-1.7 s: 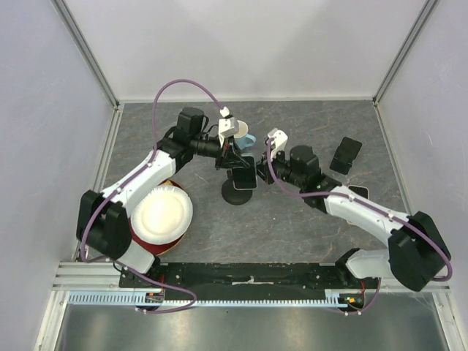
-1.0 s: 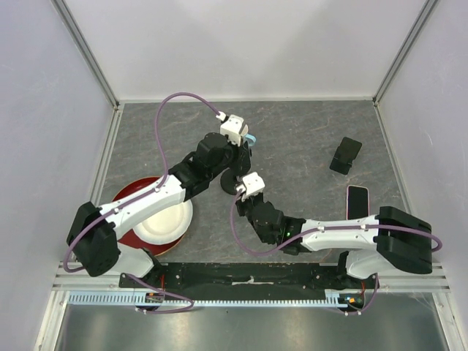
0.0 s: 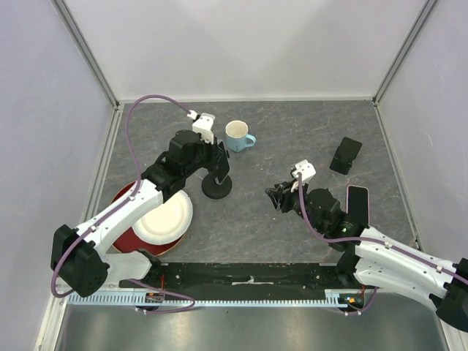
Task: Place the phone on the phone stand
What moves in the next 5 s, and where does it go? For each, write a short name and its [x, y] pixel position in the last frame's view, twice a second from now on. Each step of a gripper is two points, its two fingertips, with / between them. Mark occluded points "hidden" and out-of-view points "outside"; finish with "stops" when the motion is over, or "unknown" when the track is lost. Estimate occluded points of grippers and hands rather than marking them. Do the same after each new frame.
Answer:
black round-base phone stand: [218, 175] [190, 164] [184, 154] [184, 153] [184, 153] [183, 152] [182, 151] [178, 147] [160, 135] [145, 117] [136, 109]
phone with pale blue edge: [222, 163] [192, 148] [186, 143] [183, 143] [183, 143] [182, 142] [181, 139] [176, 134] [158, 118] [143, 101] [134, 92]
robot's left gripper: [219, 150]/[221, 150] [184, 136]/[186, 136] [186, 130]/[187, 131] [182, 131]/[184, 132] [173, 126]/[185, 129] [169, 125]/[182, 126] [175, 127]/[176, 127] [169, 121]/[170, 121] [151, 107]/[153, 107] [134, 84]/[135, 84] [129, 81]/[131, 81]
robot's right gripper: [266, 189]/[274, 185] [264, 196]/[271, 191] [262, 200]/[269, 194] [262, 203]/[268, 197] stops

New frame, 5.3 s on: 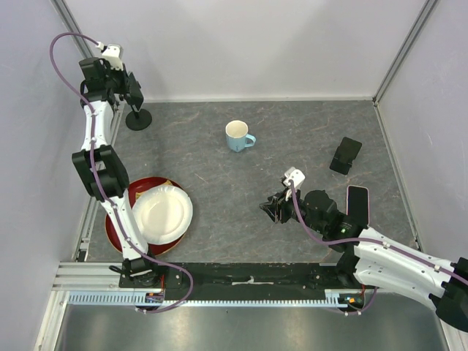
black folding phone stand: [345, 156] [345, 156] [345, 156] [345, 156] [345, 156] [345, 156] [344, 155] [336, 156] [299, 171] [259, 198] [252, 201]
robot's left gripper: [129, 81]/[131, 81] [115, 74]/[136, 77] [132, 102]/[148, 90] [205, 131]/[223, 132] [206, 143]/[224, 148] [209, 142]/[226, 149] [209, 142]/[226, 149] [209, 142]/[226, 150] [211, 144]/[228, 150] [212, 146]/[229, 152] [214, 150]/[231, 158]
robot's right gripper: [260, 205]/[267, 198] [259, 205]/[266, 199] [260, 201]/[269, 196] [264, 193]/[279, 191] [342, 160]/[361, 176] [338, 159]/[360, 169] [337, 151]/[359, 159] [341, 149]/[356, 155] [295, 168]/[312, 167] [254, 202]/[266, 192] [244, 208]/[257, 194]

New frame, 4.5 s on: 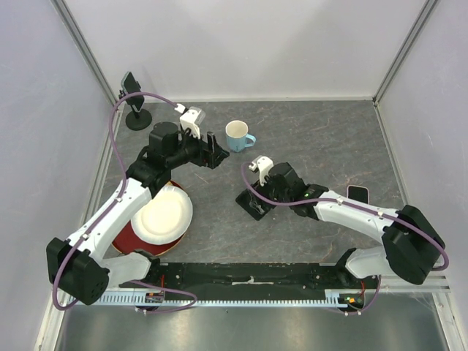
black folding phone stand: [255, 200] [251, 201] [247, 202] [247, 203] [247, 203] [244, 196] [207, 167] [150, 142] [135, 136] stops
robot's left gripper: [212, 146]/[228, 153] [215, 151]/[232, 159] [223, 176]/[235, 182] [238, 197]/[247, 200] [239, 196]/[245, 198] [240, 191]/[240, 191] [210, 160]/[210, 160] [141, 130]/[141, 130] [123, 126]/[123, 126] [131, 128]/[131, 128] [127, 130]/[127, 130]
robot's right gripper: [252, 203]/[264, 192] [244, 209]/[258, 195] [251, 206]/[269, 193] [276, 190]/[297, 192] [280, 187]/[300, 190] [278, 188]/[298, 190] stops

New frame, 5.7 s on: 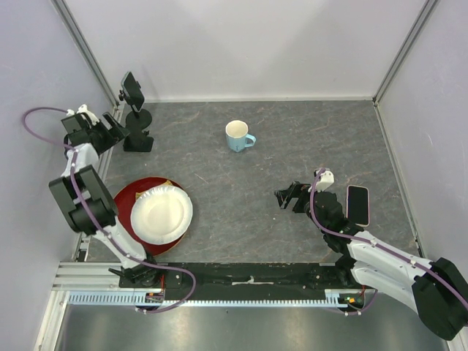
phone with pink case: [358, 205] [358, 205] [358, 205] [358, 205] [358, 205] [358, 205] [349, 200] [344, 196] [340, 194] [322, 194] [280, 192]
robot's left gripper: [113, 143]/[128, 131] [171, 136]/[189, 131] [218, 157]/[235, 164] [227, 159]/[241, 171] [228, 159]/[242, 171] [231, 161]/[244, 173] stops
robot's right gripper: [276, 191]/[296, 191] [273, 193]/[292, 193] [267, 189]/[287, 191] [313, 164]/[335, 174] [384, 191]/[392, 214] [363, 190]/[371, 212] [337, 189]/[353, 207] [341, 183]/[356, 200] [342, 187]/[351, 197] [323, 182]/[339, 191] [270, 189]/[287, 179]

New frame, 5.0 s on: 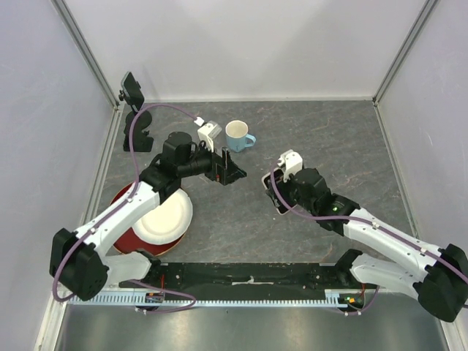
phone with pink case: [279, 192] [268, 197] [258, 197] [221, 174] [149, 137] [136, 126] [136, 120] [135, 126] stops
robot's left gripper: [231, 165]/[246, 173] [244, 181]/[253, 186] [257, 190]/[257, 191] [217, 170]/[217, 171] [147, 136]/[148, 135] [129, 125]/[129, 125] [130, 117]/[131, 117] [130, 123]/[130, 123] [124, 123]/[130, 123] [115, 124]/[133, 123] [109, 130]/[129, 122]
robot's right gripper: [270, 190]/[287, 179] [255, 195]/[271, 181] [253, 200]/[269, 187] [248, 211]/[268, 199] [249, 213]/[268, 201] [254, 210]/[273, 199] stops

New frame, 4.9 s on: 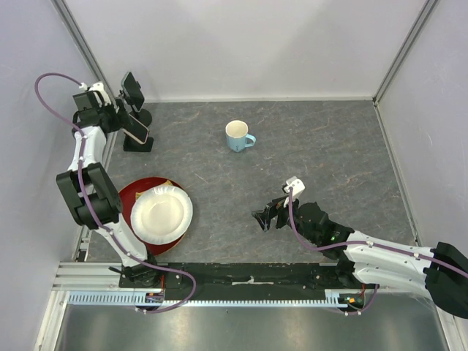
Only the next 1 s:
robot's left gripper: [110, 126]/[131, 120] [129, 158]/[145, 143] [216, 180]/[236, 182]
robot's right gripper: [253, 212]/[272, 200] [259, 205]/[279, 197] [285, 189]/[309, 186]

